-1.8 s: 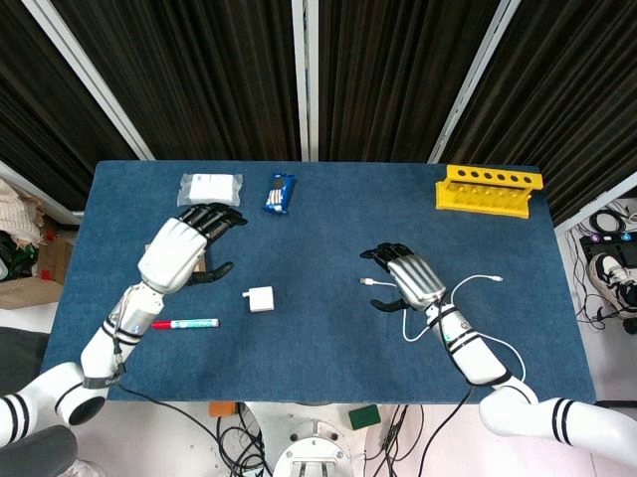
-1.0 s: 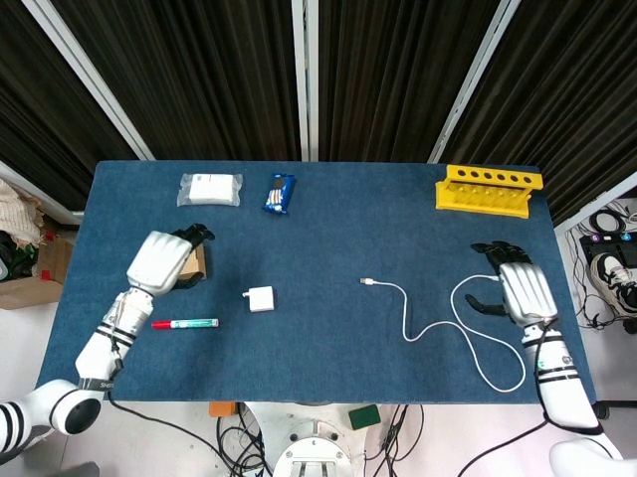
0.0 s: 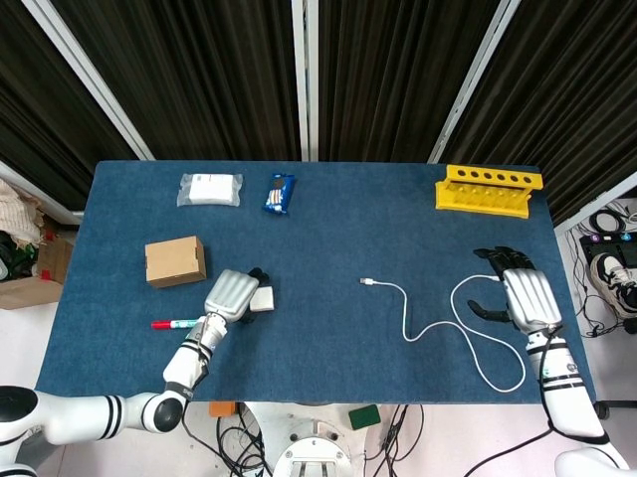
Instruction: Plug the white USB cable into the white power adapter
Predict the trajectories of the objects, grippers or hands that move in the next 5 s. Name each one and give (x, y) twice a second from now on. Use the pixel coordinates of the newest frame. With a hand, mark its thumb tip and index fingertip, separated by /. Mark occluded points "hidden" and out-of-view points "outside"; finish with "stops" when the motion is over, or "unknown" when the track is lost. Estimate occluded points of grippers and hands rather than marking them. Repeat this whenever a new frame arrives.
white power adapter: (261, 299) (261, 295) (261, 295) (265, 286) (275, 279) (275, 284) (275, 288) (276, 289) (275, 289) (274, 289) (267, 276)
left robot hand: (252, 317)/(268, 278) (250, 312)/(264, 274) (252, 311)/(267, 275) (258, 303)/(266, 267) (268, 298)/(274, 261) (268, 303)/(275, 266) (269, 306)/(276, 271) (271, 307)/(277, 271) (270, 307)/(276, 271) (269, 306)/(275, 271) (264, 294)/(267, 259)
right robot hand: (469, 302)/(475, 251) (471, 304)/(478, 254) (473, 305)/(480, 255) (450, 297)/(451, 246) (386, 264)/(382, 234) (376, 279)/(372, 256) (368, 291)/(364, 274) (370, 292)/(367, 275) (369, 290)/(366, 274) (366, 289)/(363, 273) (367, 276)/(362, 260)

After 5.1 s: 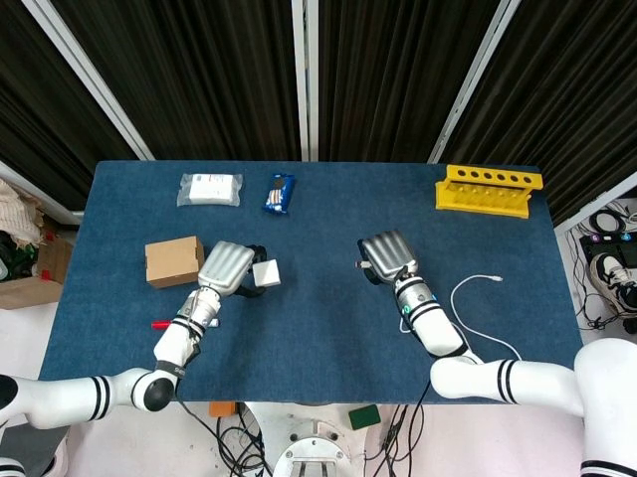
white power adapter: (266, 273) (275, 260) (281, 256) (286, 254) (289, 255) stops
white USB cable: (447, 323) (446, 320) (438, 320) (431, 320) (426, 319) stops
left robot hand: (263, 291)/(265, 256) (272, 277)/(274, 242) (278, 274)/(281, 239) (283, 272)/(288, 237) stops
right robot hand: (367, 273)/(362, 257) (366, 259)/(364, 245) (346, 262)/(344, 249) (329, 263)/(326, 250) (319, 261)/(317, 249) (317, 259)/(315, 247) (315, 260)/(313, 248) (314, 260)/(312, 248) (313, 259)/(311, 247) (312, 258)/(310, 246) (318, 263)/(314, 245)

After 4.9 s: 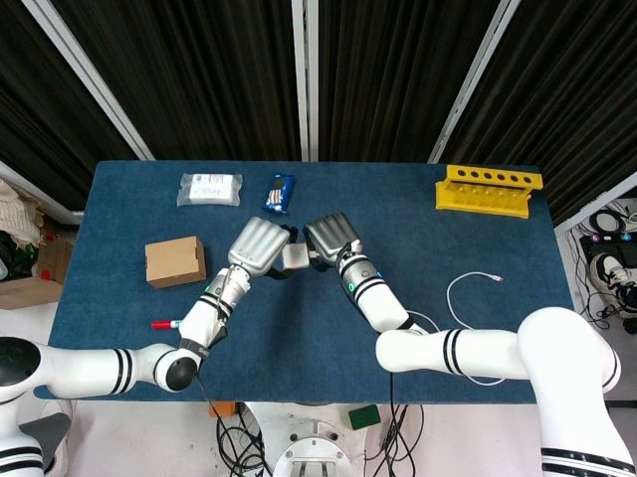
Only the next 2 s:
white power adapter: (295, 256) (285, 258) (272, 262) stops
white USB cable: (422, 318) (417, 317) (408, 316) stops
left robot hand: (290, 274)/(296, 237) (278, 278)/(285, 238) (262, 279)/(273, 243) (248, 274)/(260, 229) (125, 276)/(123, 229)
right robot hand: (313, 260)/(311, 248) (333, 270)/(325, 235) (385, 265)/(381, 228) (421, 270)/(421, 232) (471, 285)/(479, 227)

